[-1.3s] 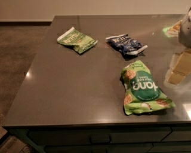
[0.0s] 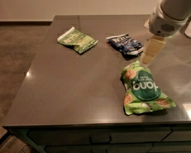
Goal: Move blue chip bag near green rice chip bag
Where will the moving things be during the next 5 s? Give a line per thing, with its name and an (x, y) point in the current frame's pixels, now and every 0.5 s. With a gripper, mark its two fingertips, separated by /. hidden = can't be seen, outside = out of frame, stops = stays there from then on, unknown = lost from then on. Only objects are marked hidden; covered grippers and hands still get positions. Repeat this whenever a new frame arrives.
blue chip bag: (127, 45) (127, 45) (127, 45) (127, 45) (126, 45) (126, 45) (125, 46) (124, 46) (123, 45) (123, 45) (122, 49)
robot gripper: (143, 65)/(145, 25) (136, 57)/(144, 24) (129, 52)/(139, 24) (126, 53)/(136, 27) (124, 54)/(134, 29) (123, 56)/(133, 32) (124, 53)/(131, 37) (127, 49)/(130, 42) (129, 45)/(131, 42) (130, 45)/(132, 42) (130, 49)/(131, 45)

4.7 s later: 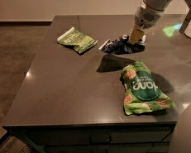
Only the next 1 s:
blue chip bag: (123, 45) (121, 51) (118, 54)
robot gripper: (130, 45)/(132, 42) (129, 50)/(130, 46) (126, 53)/(127, 49)

